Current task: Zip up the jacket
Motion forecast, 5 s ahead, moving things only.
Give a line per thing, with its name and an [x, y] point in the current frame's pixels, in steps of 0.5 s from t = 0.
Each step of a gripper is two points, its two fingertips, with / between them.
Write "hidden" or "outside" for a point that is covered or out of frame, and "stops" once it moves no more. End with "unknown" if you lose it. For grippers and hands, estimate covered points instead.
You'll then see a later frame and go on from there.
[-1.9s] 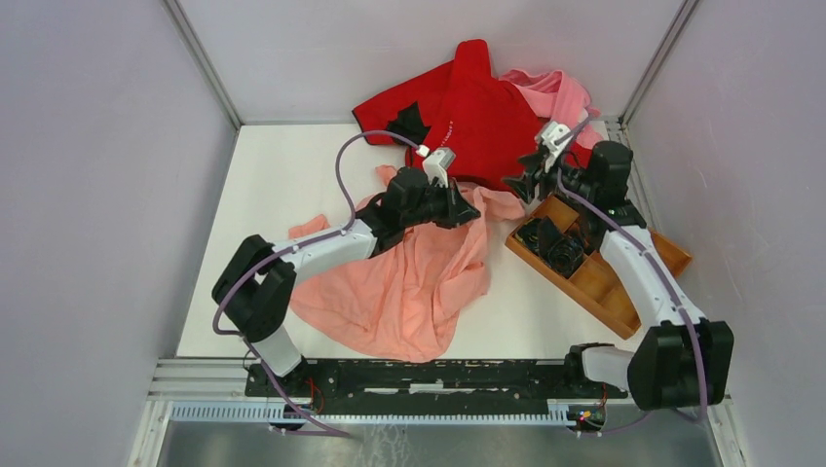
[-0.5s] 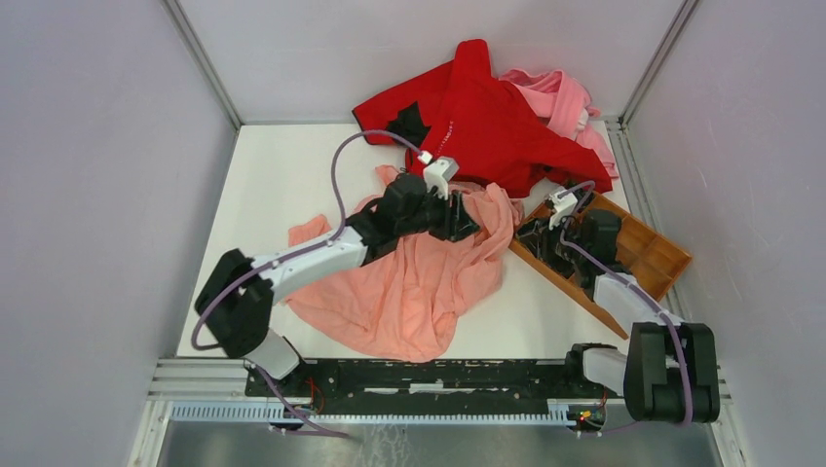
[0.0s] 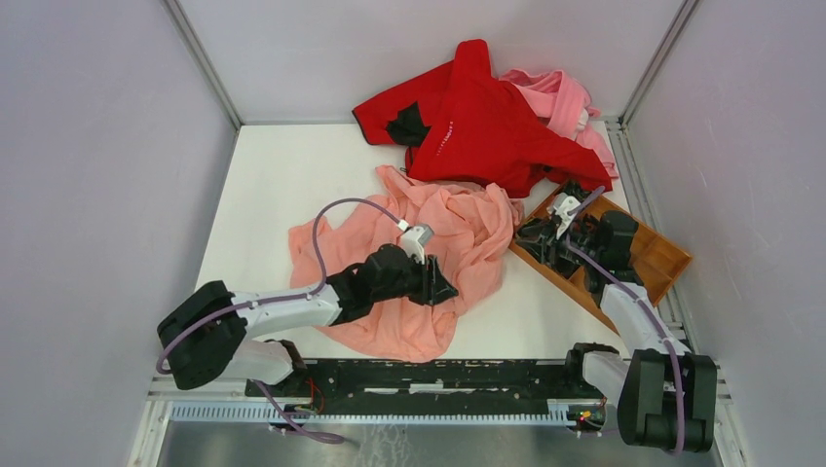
robot's left gripper: [447, 288]/[456, 290] [452, 286]/[462, 287] [452, 289]/[461, 290] [457, 294]/[459, 294] [465, 297]/[465, 297] [456, 325]/[456, 325] [451, 343]/[451, 343] [455, 344]/[455, 344] [446, 341]/[446, 341] [429, 352]/[429, 352] [422, 335]/[429, 337]
robot's right gripper: [516, 239]/[522, 230] [515, 241]/[521, 232] [514, 242]/[520, 232] [515, 241]/[520, 232] [513, 244]/[518, 234] [507, 244]/[512, 235] [485, 224]/[490, 216] [476, 224]/[482, 220] [463, 205]/[463, 205] [464, 226]/[464, 226] [469, 222]/[469, 222]

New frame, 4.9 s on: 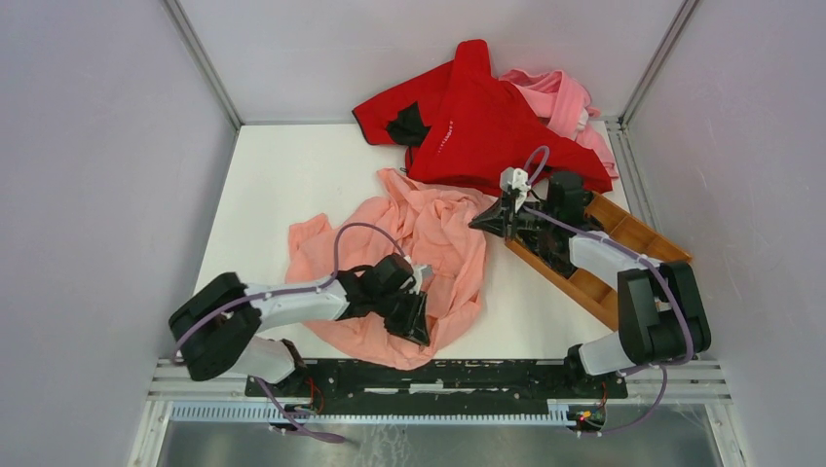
robot's left gripper: [422, 342]/[428, 343] [416, 271]/[433, 290] [427, 263]/[435, 285] [446, 265]/[448, 279] [451, 274]/[452, 280] [449, 276]/[449, 276] [436, 272]/[436, 272] [432, 262]/[432, 262] [426, 269]/[426, 269] [421, 270]/[421, 270] [412, 282]/[412, 282]
robot's right gripper: [469, 223]/[469, 223] [470, 217]/[470, 217] [470, 225]/[470, 225] [470, 225]/[470, 225] [470, 225]/[470, 225] [472, 224]/[472, 224] [478, 205]/[478, 205] [480, 185]/[480, 185] [475, 184]/[475, 184] [473, 188]/[473, 188] [467, 204]/[467, 204]

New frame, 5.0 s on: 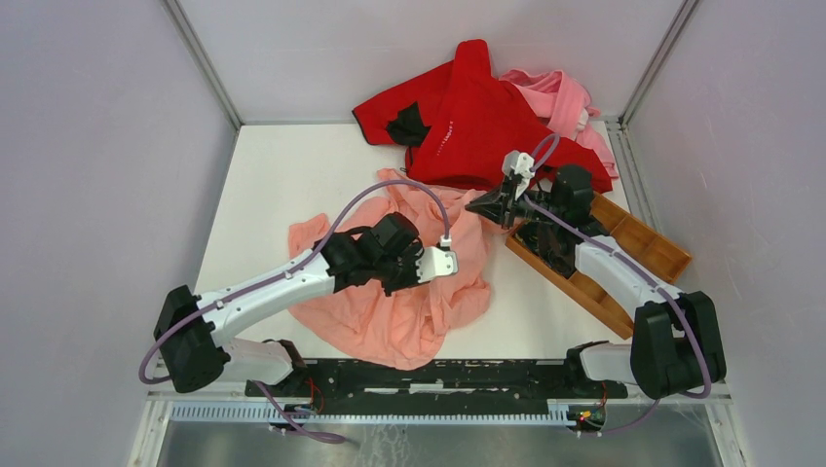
robot's left gripper: [412, 282]/[412, 282] [419, 290]/[419, 290] [408, 281]/[408, 281] [414, 286]/[414, 286] [414, 298]/[414, 298] [423, 298]/[423, 298] [443, 284]/[445, 296] [433, 264]/[445, 287] [442, 234]/[456, 256] [451, 228]/[458, 247] [464, 244]/[464, 244]
robot's right gripper: [467, 204]/[467, 204] [465, 220]/[465, 220] [471, 219]/[471, 219] [465, 217]/[465, 217] [466, 217]/[466, 217] [467, 219]/[467, 219] [468, 229]/[468, 229] [466, 234]/[466, 234] [456, 223]/[456, 223] stops

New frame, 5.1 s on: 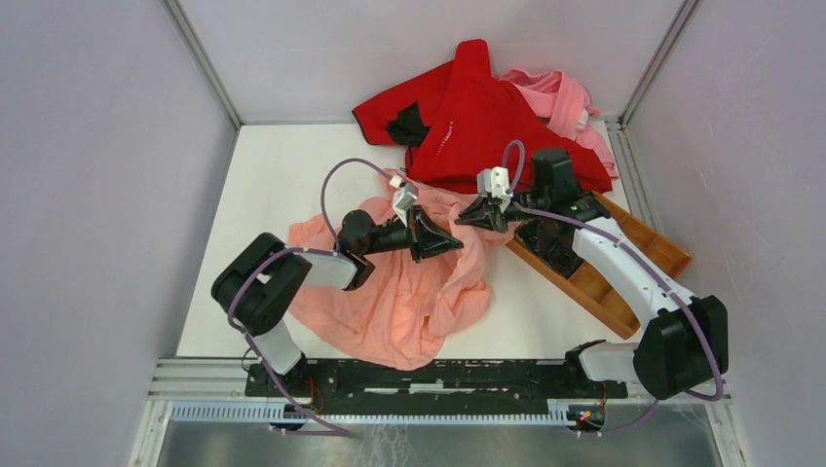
robot's left gripper: [463, 242]/[463, 242] [454, 227]/[454, 227] [465, 216]/[465, 216] [468, 211]/[468, 211] [460, 208]/[460, 208] [459, 211]/[459, 211] [460, 209]/[460, 209] [464, 210]/[464, 210] [440, 205]/[452, 213] [417, 261]/[425, 283] [439, 256]/[443, 273]
robot's right gripper: [456, 220]/[456, 218] [476, 236]/[481, 210] [467, 247]/[477, 227] [462, 243]/[470, 236] [469, 239]/[469, 239] [464, 250]/[464, 247] [460, 243]/[467, 222] [456, 231]/[457, 228] [456, 233]/[456, 233] [460, 243]/[460, 243] [461, 246]/[461, 246]

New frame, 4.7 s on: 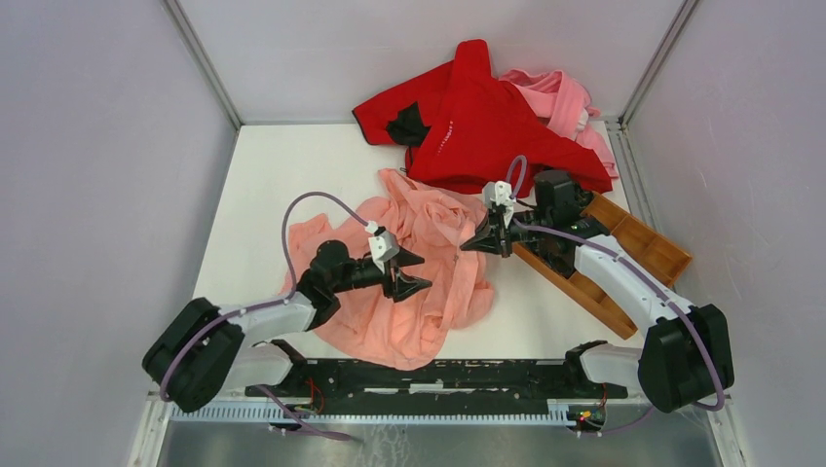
robot's left gripper: [425, 261]/[431, 282] [449, 255]/[451, 270] [457, 262]/[459, 274] [460, 270]/[460, 270] [450, 269]/[450, 269] [444, 276]/[444, 276] [441, 274]/[441, 274] [424, 260]/[424, 260] [445, 278]/[445, 278] [450, 293]/[450, 293] [438, 306]/[438, 306]
robot's right gripper: [461, 245]/[461, 245] [461, 246]/[461, 246] [461, 245]/[461, 245] [461, 245]/[461, 245] [467, 241]/[467, 241] [467, 238]/[467, 238] [460, 242]/[460, 242] [463, 239]/[463, 239] [464, 237]/[464, 237] [462, 242]/[462, 242] [477, 230]/[477, 230]

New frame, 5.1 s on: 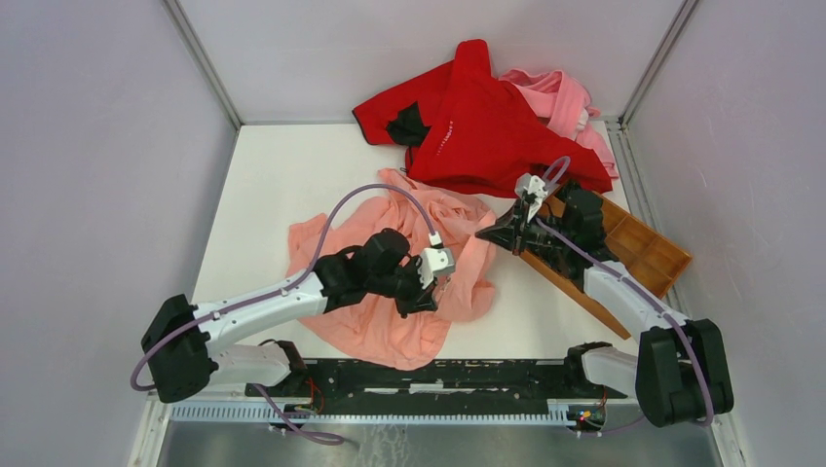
robot's left gripper: [437, 309]/[437, 309] [432, 328]/[432, 328] [430, 330]/[430, 330] [427, 332]/[427, 332] [430, 334]/[430, 334] [427, 332]/[427, 332] [429, 329]/[429, 329] [434, 323]/[434, 323] [434, 319]/[434, 319] [433, 326]/[433, 326] [422, 336]/[422, 336]
robot's right gripper: [477, 230]/[477, 230] [482, 206]/[482, 206] [482, 194]/[482, 194] [478, 198]/[478, 198] [480, 199]/[480, 199] [489, 198]/[489, 198] [484, 209]/[484, 209] [478, 226]/[478, 226] [479, 234]/[479, 234] [480, 222]/[480, 222] [487, 205]/[487, 205]

